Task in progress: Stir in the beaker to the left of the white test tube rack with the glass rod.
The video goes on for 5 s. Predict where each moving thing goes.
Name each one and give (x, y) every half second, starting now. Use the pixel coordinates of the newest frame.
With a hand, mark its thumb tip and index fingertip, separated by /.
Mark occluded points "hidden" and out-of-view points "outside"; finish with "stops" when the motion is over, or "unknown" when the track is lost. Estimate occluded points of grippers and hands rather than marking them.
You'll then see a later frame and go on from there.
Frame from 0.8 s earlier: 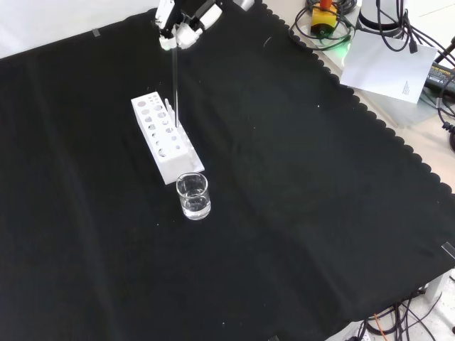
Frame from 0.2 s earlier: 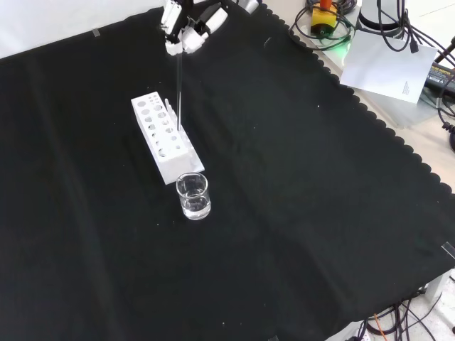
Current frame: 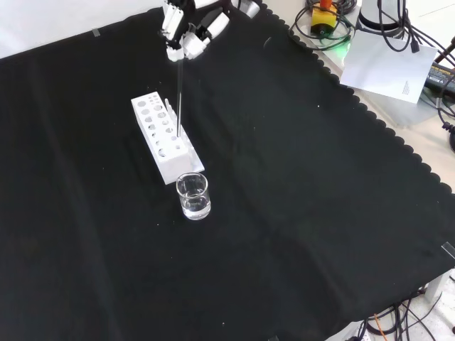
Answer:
glass rod: (180, 93) (192, 120) (187, 126) (192, 145) (193, 160) (190, 167) (186, 173) (185, 169) (192, 165) (196, 167) (193, 172)
white robot hand: (187, 54)/(177, 55) (201, 79)/(191, 83) (194, 86)/(184, 89) (199, 107)/(189, 112) (198, 125)/(189, 130) (194, 133)/(185, 138) (189, 139)/(180, 145) (187, 135)/(179, 141) (196, 131)/(187, 136) (202, 134)/(192, 140) (198, 139)/(189, 144)

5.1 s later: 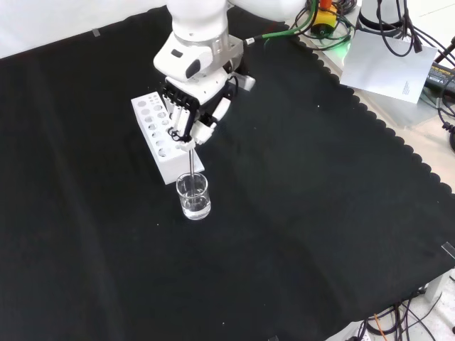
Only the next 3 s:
white robot hand: (196, 139)/(188, 145) (195, 131)/(186, 136) (205, 135)/(196, 141) (194, 137)/(186, 143) (187, 136)/(178, 141) (199, 138)/(190, 144) (196, 144)/(187, 151)

